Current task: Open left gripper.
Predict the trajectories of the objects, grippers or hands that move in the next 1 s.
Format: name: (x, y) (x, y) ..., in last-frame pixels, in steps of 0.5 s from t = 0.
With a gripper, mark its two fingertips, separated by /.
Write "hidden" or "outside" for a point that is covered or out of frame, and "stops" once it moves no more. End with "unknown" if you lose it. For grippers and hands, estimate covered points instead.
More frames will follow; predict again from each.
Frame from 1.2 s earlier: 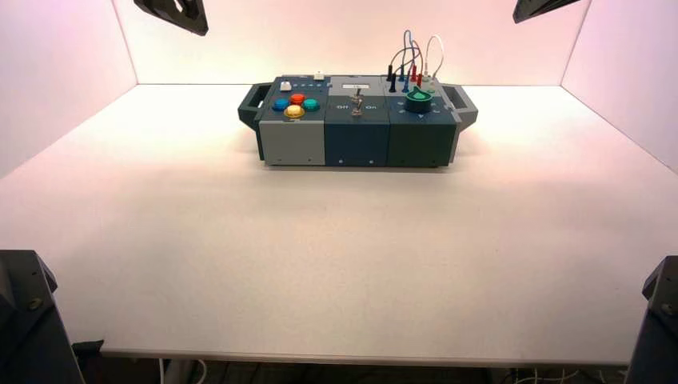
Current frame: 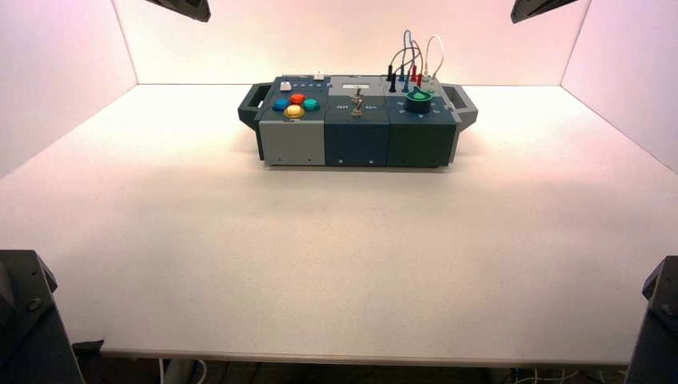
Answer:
left gripper: (204, 21)/(209, 19) (196, 13)/(222, 17) (189, 8)/(230, 13)

